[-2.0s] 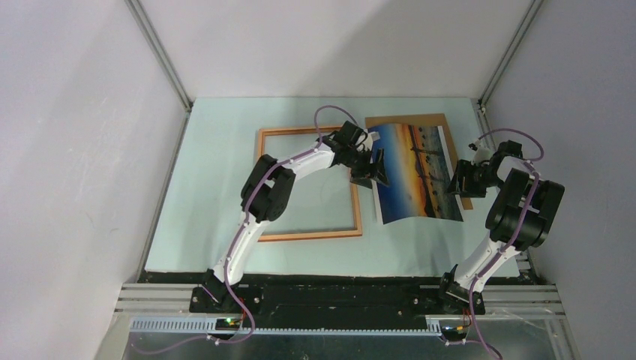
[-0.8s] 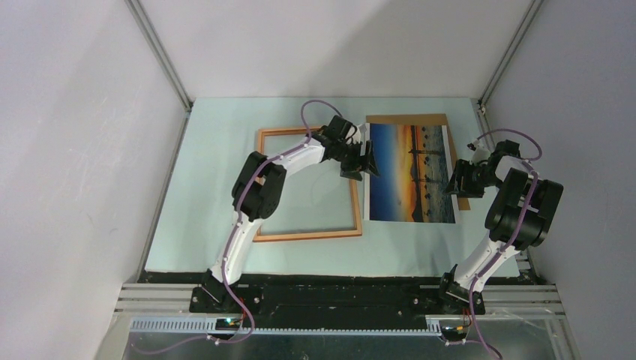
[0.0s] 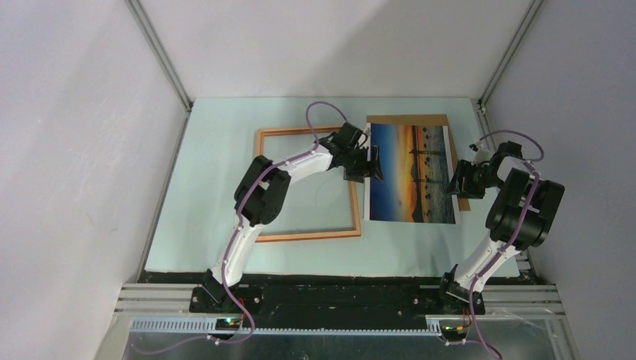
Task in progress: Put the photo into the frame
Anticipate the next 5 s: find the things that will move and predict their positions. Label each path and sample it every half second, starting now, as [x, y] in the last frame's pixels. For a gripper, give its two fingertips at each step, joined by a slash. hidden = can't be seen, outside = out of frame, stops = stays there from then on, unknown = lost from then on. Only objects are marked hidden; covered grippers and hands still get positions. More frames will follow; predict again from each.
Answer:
robot's left gripper: [363, 181]/[382, 179] [366, 182]/[385, 179] [367, 184]/[383, 179] [372, 181]/[387, 176] [373, 182]/[388, 176] [370, 182]/[384, 174] [374, 178]/[387, 169] [376, 175]/[388, 166] stops

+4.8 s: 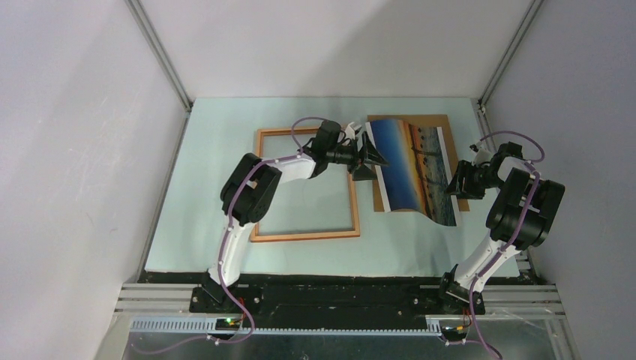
sunset photo: [412, 168] [412, 167] [411, 166] [410, 165] [409, 165] [407, 169] [404, 171] [401, 173] [399, 174] [393, 165] [385, 153]
robot's left gripper: [379, 177]/[389, 165] [380, 176]/[390, 163] [380, 176]/[390, 162] [379, 174]/[388, 159] [378, 169]/[387, 154] [378, 169]/[387, 155] [379, 169]/[387, 153] [370, 181]/[382, 167] [368, 185]/[379, 175] [374, 180]/[374, 180] [368, 168]/[368, 168]
robot's right gripper: [445, 193]/[456, 196] [444, 193]/[455, 196] [438, 196]/[450, 197] [437, 198]/[449, 197] [436, 198]/[449, 197] [435, 198]/[448, 196] [433, 197]/[445, 195] [433, 197]/[445, 195] [433, 197]/[445, 195] [431, 196]/[444, 194] [428, 177]/[449, 173]

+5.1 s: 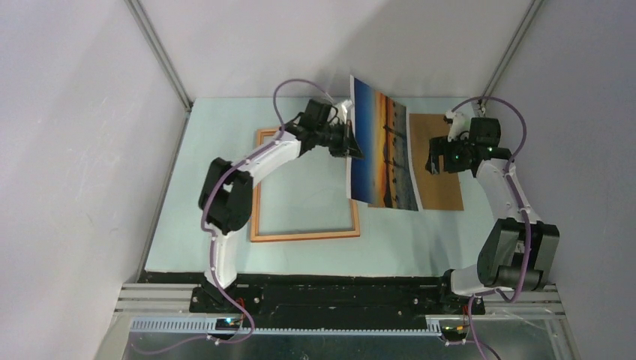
sunset photo: [383, 149] [337, 106] [304, 95] [347, 140] [360, 158] [363, 163] [365, 166] [368, 169] [374, 170] [369, 170] [346, 172]
robot's left gripper: [363, 156]/[363, 156] [324, 126]/[324, 126] [292, 110]/[292, 110] [339, 157]/[339, 157] [361, 173]/[361, 173] [369, 184]/[369, 184] [381, 188]/[381, 188] [379, 186]/[387, 196] [375, 186]/[393, 207] [340, 151]/[363, 168] [289, 136]/[315, 148]
robot's right gripper: [427, 167]/[448, 164] [410, 144]/[431, 140] [392, 144]/[410, 142] [385, 140]/[397, 145] [398, 151]/[408, 165] [401, 150]/[411, 164] [391, 162]/[400, 172] [393, 167]/[395, 171] [400, 170]/[400, 170] [395, 165]/[395, 165] [367, 162]/[367, 162]

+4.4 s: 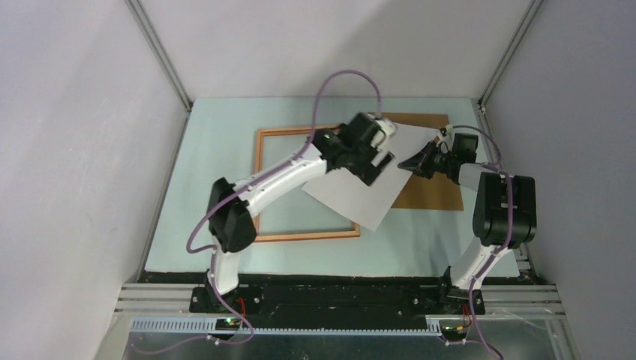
sunset photo: [372, 170] [349, 172] [327, 173] [314, 175] [309, 177] stops
robot's left gripper: [351, 158]/[373, 176] [294, 137]/[320, 149] [272, 143]/[298, 153] [258, 143]/[286, 152] stops
robot's right gripper: [399, 165]/[399, 165] [370, 163]/[370, 163] [350, 155]/[350, 155] [334, 166]/[334, 166] [331, 163]/[331, 163] [330, 165]/[330, 165] [330, 170]/[330, 170] [330, 167]/[330, 167] [330, 166]/[331, 166] [328, 164]/[333, 167] [330, 163]/[338, 167]

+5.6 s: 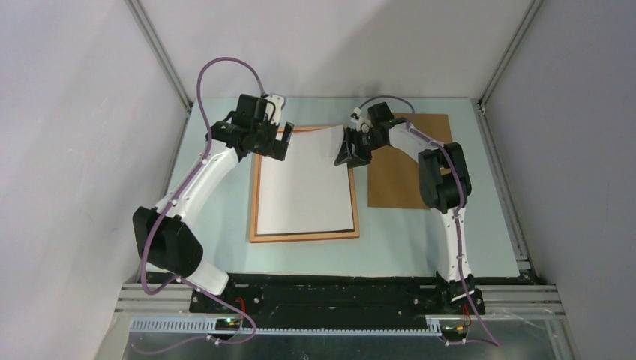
robot's left gripper: [256, 143]/[283, 152] [253, 142]/[281, 151] [256, 143]/[284, 152] [274, 130]/[300, 141] [328, 130]/[351, 139] [355, 146]/[377, 150] [360, 162]/[382, 162] [363, 166]/[385, 166] [371, 168]/[392, 166] [369, 168]/[390, 167] [363, 170]/[385, 170]
robot's right gripper: [336, 164]/[346, 167] [348, 157]/[361, 157] [385, 157]/[404, 156] [423, 148]/[448, 150] [445, 153]/[468, 160] [451, 162]/[474, 171] [448, 171]/[470, 180] [447, 161]/[466, 170] [439, 153]/[457, 162] [441, 154]/[455, 162] [442, 145]/[453, 151]

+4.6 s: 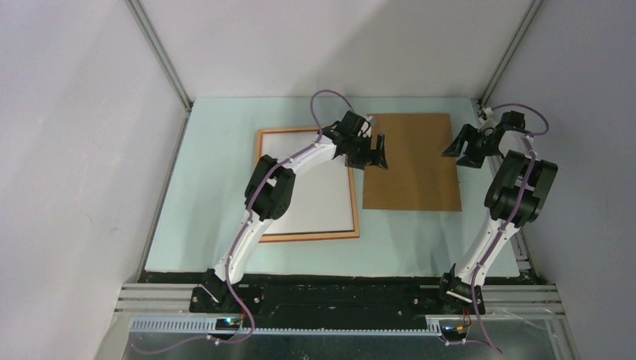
brown backing board: [409, 160] [405, 158] [401, 155] [397, 153] [393, 151] [387, 152] [380, 153] [370, 155] [362, 157] [358, 159] [355, 162]
robot's left gripper: [366, 169]/[388, 168] [364, 170]/[385, 171] [372, 176]/[391, 175] [381, 185]/[400, 184] [373, 173]/[392, 170] [358, 140]/[377, 136] [361, 126]/[380, 116] [361, 130]/[381, 118] [355, 143]/[373, 133] [349, 145]/[363, 136] [344, 144]/[351, 140]
robot's right gripper: [442, 154]/[454, 162] [441, 143]/[452, 149] [430, 133]/[439, 136] [410, 131]/[416, 135] [404, 128]/[410, 132] [396, 131]/[402, 134] [382, 139]/[389, 141] [374, 146]/[381, 146] [384, 146]/[392, 149] [393, 153]/[400, 157] [393, 157]/[401, 162]

